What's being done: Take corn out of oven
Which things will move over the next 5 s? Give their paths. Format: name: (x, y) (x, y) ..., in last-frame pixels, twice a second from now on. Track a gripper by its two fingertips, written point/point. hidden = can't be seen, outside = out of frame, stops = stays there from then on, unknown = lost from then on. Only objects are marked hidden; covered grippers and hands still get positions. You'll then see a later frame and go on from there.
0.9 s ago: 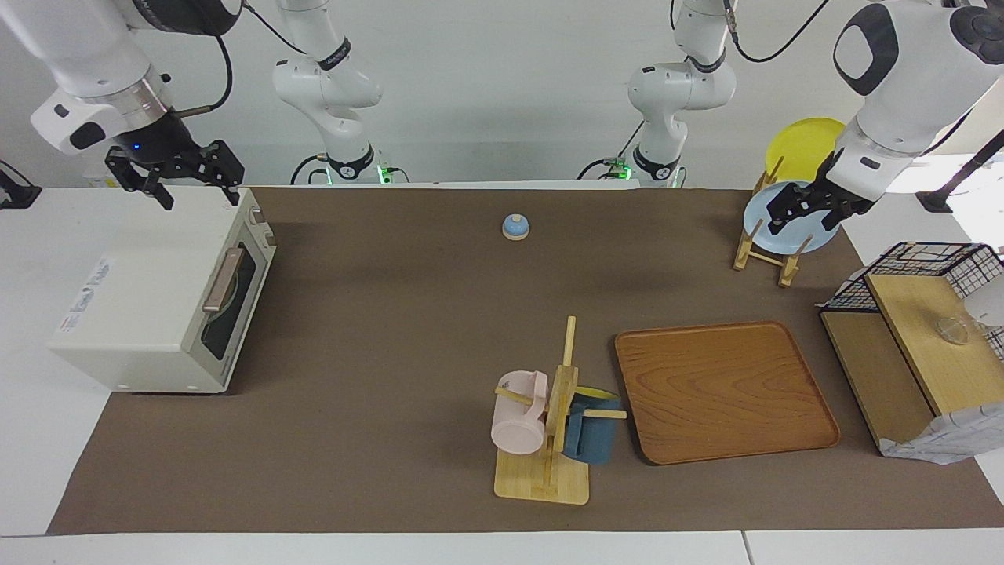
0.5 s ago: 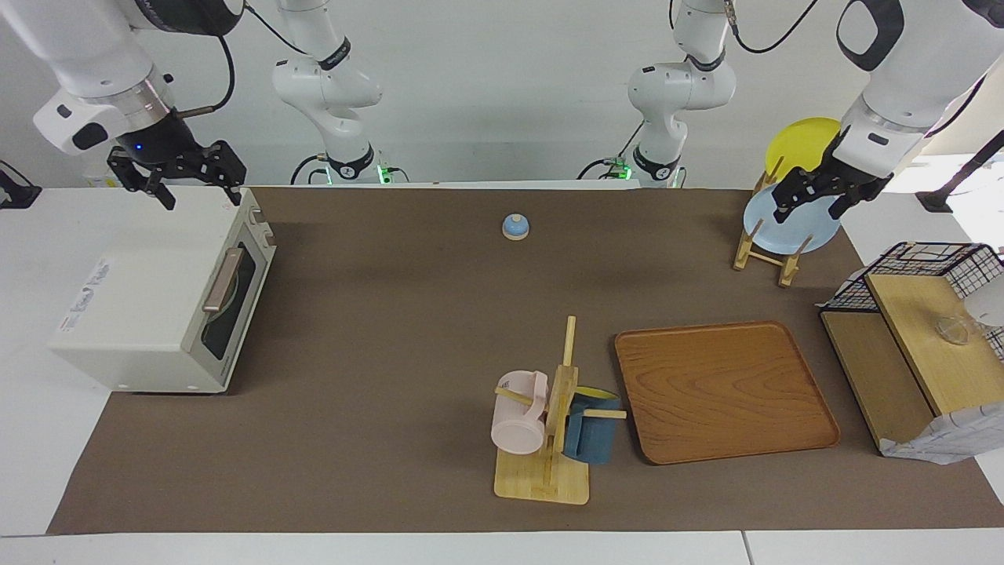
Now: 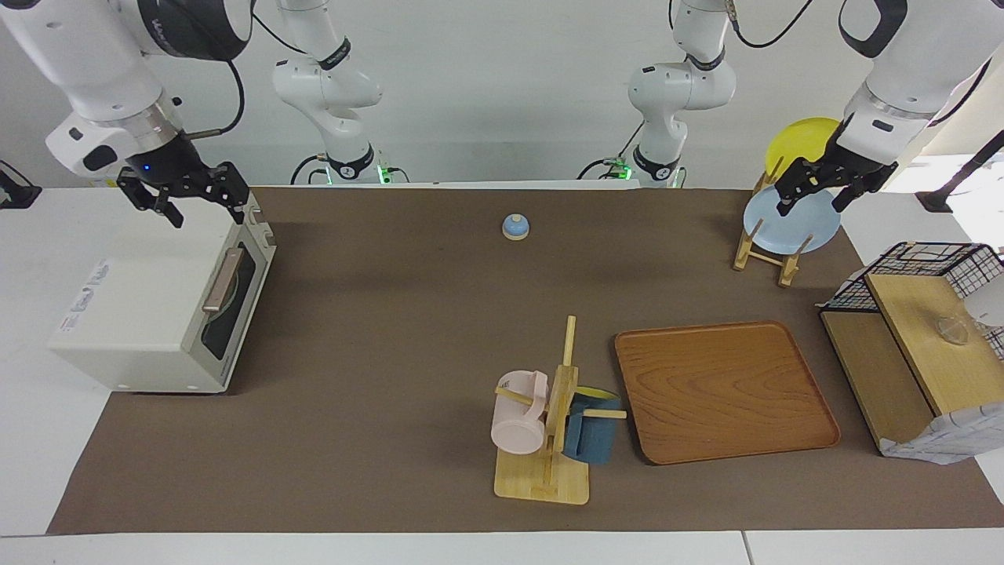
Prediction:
oven door with glass window: (231, 301) (231, 301) (245, 310) (276, 319) (284, 323) stops
light green plate: hidden hidden hidden (221, 302) (237, 304) (239, 305) (279, 306) (444, 298) (500, 312) stops
yellow corn cob: hidden hidden hidden (228, 296) (244, 302) (241, 303) (283, 302) (434, 299) (506, 307) (516, 309) (518, 311)
robot's left gripper: (785, 212)/(837, 206) (785, 212)/(837, 206) (785, 212)/(837, 206) (785, 212)/(837, 206) (785, 212)/(837, 206) (785, 212)/(837, 206) (785, 212)/(837, 206) (785, 212)/(837, 206) (769, 209)/(821, 204) (643, 272)/(681, 259) (512, 305)/(548, 291)
robot's right gripper: (181, 224)/(238, 222) (213, 260)/(226, 260) (245, 279)/(246, 279) (309, 323)/(319, 322) (264, 303)/(297, 305) (278, 304)/(301, 305) (311, 296)/(313, 296) (492, 288)/(493, 289) (532, 311)/(554, 317) (383, 325)/(396, 327) (340, 335)/(340, 335)

